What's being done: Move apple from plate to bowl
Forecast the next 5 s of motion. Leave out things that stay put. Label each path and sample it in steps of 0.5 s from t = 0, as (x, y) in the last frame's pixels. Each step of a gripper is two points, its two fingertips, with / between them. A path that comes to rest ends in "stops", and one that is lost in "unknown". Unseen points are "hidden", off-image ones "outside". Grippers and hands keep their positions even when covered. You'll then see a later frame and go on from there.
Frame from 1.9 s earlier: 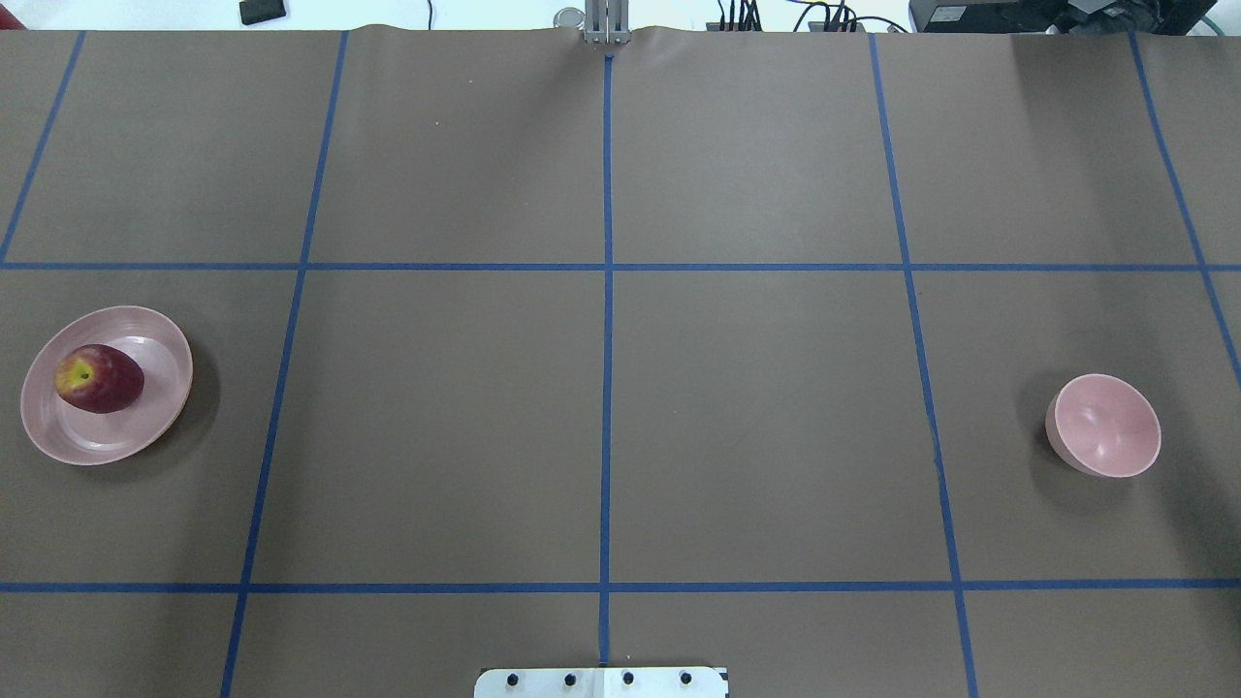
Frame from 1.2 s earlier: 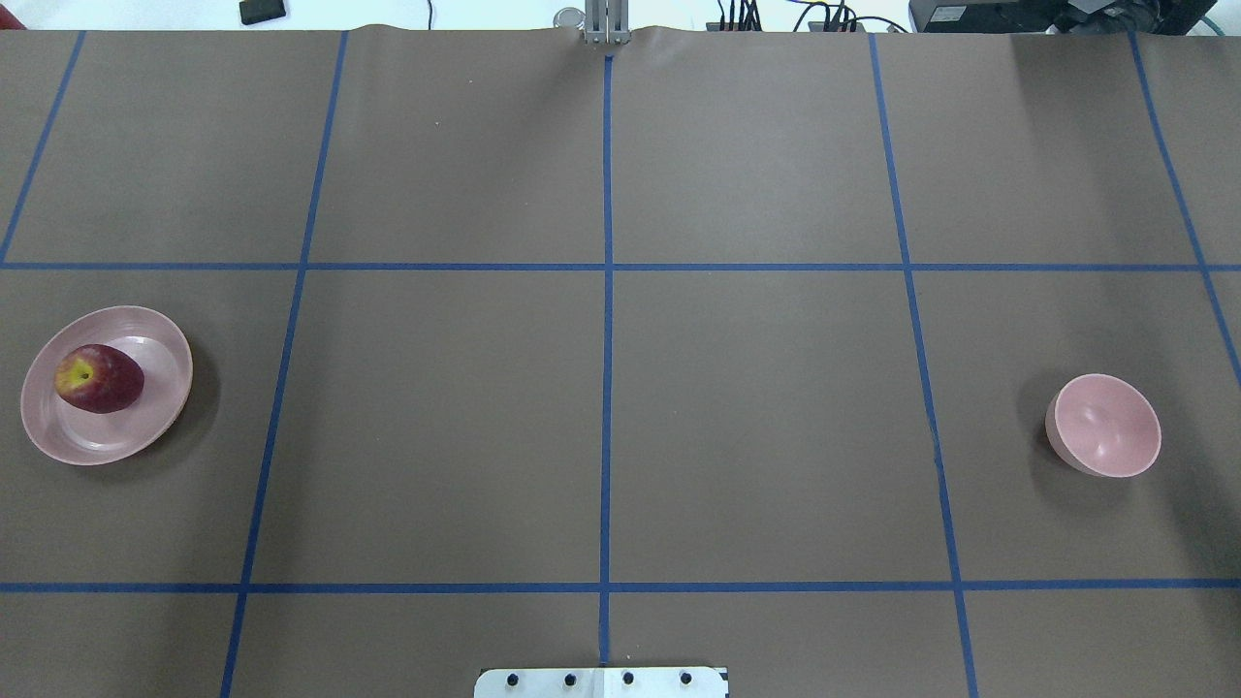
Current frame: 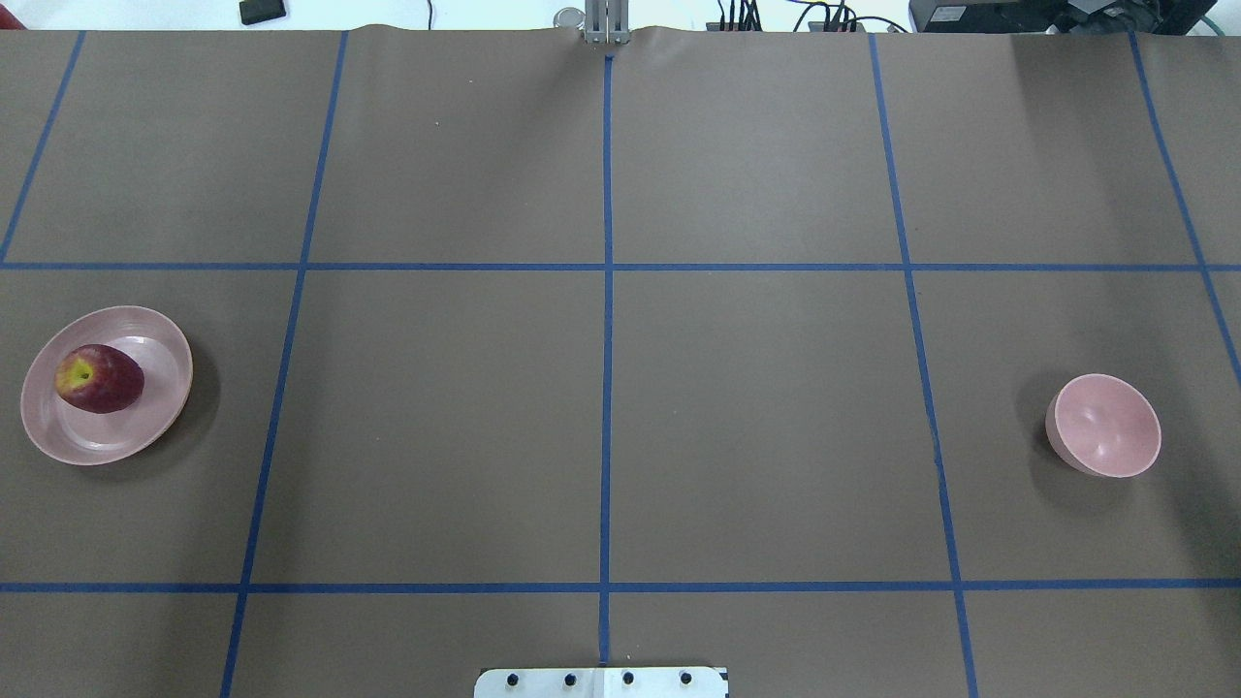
pink bowl: (1103, 427) (1103, 427) (1103, 427) (1103, 427) (1100, 427) (1098, 427) (1049, 406) (902, 343) (769, 288) (709, 285) (649, 282)
robot's right gripper: outside outside (1228, 340)/outside (1148, 388)/(1217, 385) (1115, 423)/(1181, 415) (1119, 429)/(1154, 426) (1119, 423)/(1122, 423) (986, 357)/(988, 357) (799, 299)/(802, 299) (696, 280)/(700, 281) (652, 289)/(655, 290)

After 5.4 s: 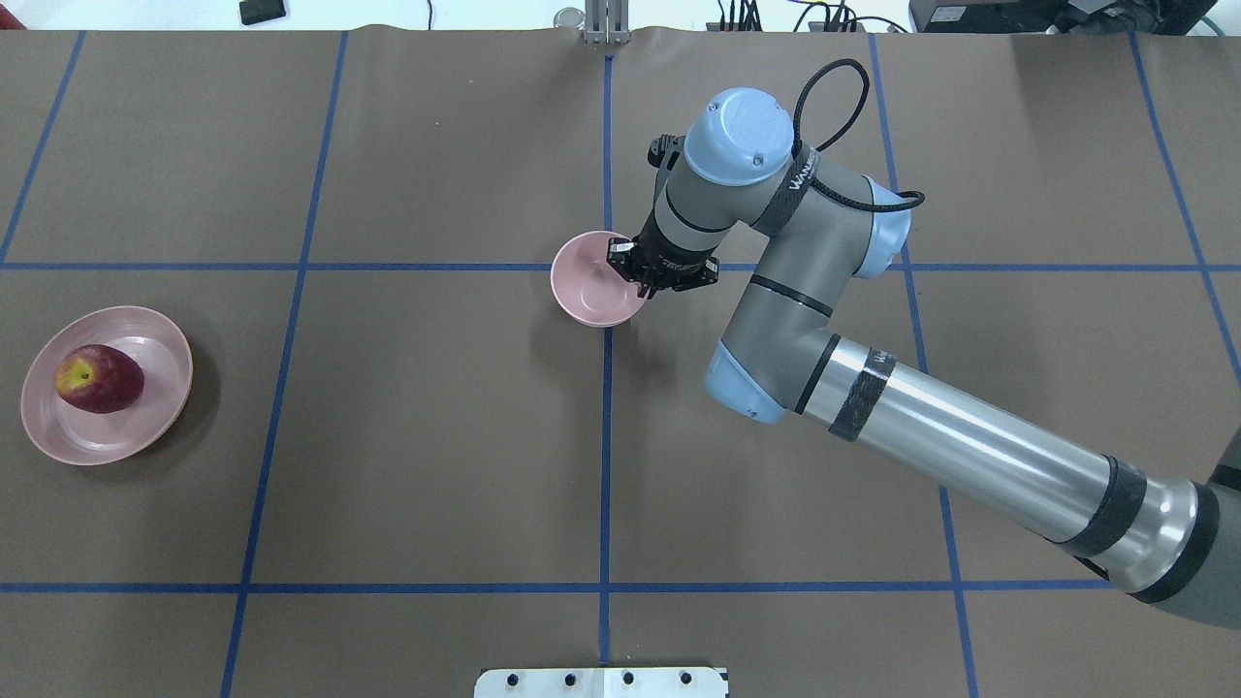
red apple: (99, 378) (99, 378) (99, 378) (100, 378) (100, 378) (104, 377) (116, 372) (128, 367) (252, 287) (444, 261) (592, 252)
robot's left gripper: outside outside/(1, 307) (2, 347)/(82, 341) (36, 372)/(114, 366) (48, 377)/(125, 371) (63, 376)/(138, 369) (72, 380)/(135, 374) (93, 369)/(155, 360) (244, 283)/(310, 262) (455, 256)/(521, 233) (562, 246)/(623, 228)
robot's right gripper: (645, 291)/(648, 292) (625, 275)/(670, 285) (724, 254)/(793, 274) (756, 263)/(825, 283) (836, 257)/(905, 280) (1013, 264)/(1086, 278) (1090, 258)/(1163, 273) (1109, 253)/(1181, 270) (1168, 263)/outside (1226, 278)/outside (1232, 284)/outside

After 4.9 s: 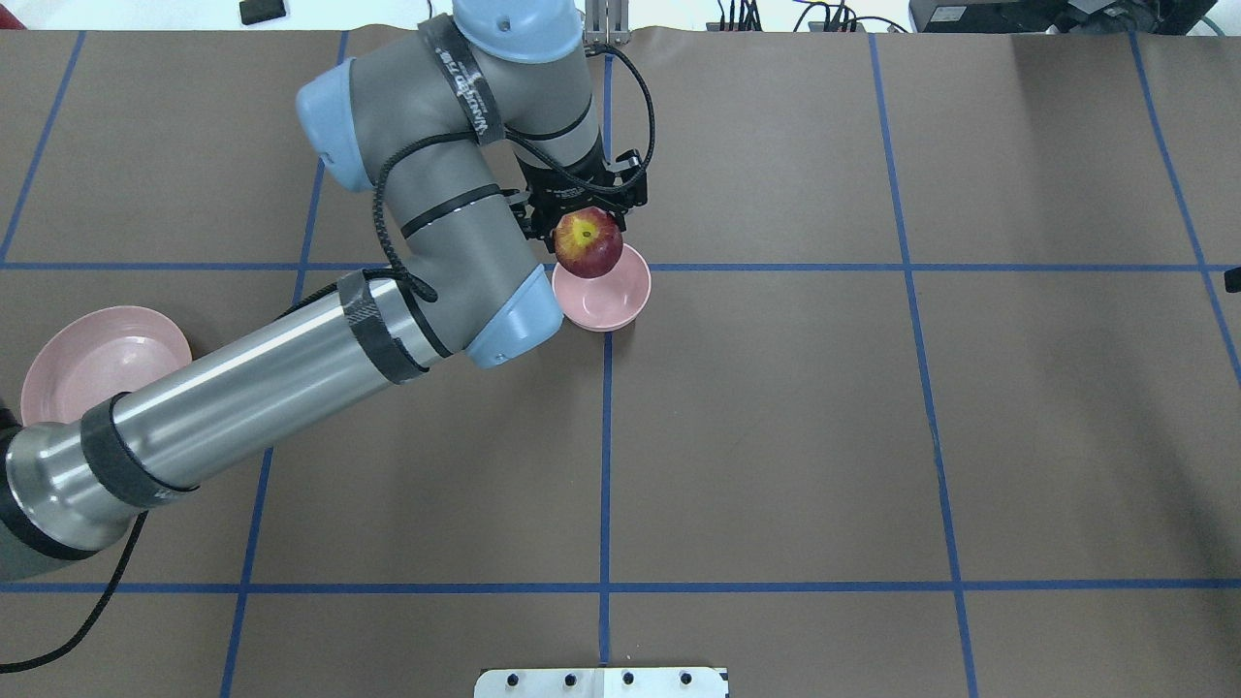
red apple: (587, 242) (605, 280) (606, 289) stops
robot's left gripper: (549, 242)/(611, 223) (572, 274)/(630, 260) (572, 287)/(630, 274) (543, 255)/(616, 236) (327, 257)/(410, 249) (28, 234)/(114, 247) outside outside outside outside outside
robot's right gripper: (1232, 284)/outside (1230, 285)/outside (1230, 285)/outside (1229, 284)/outside (1229, 281)/outside (1224, 278)/outside outside (1237, 259)/outside stops

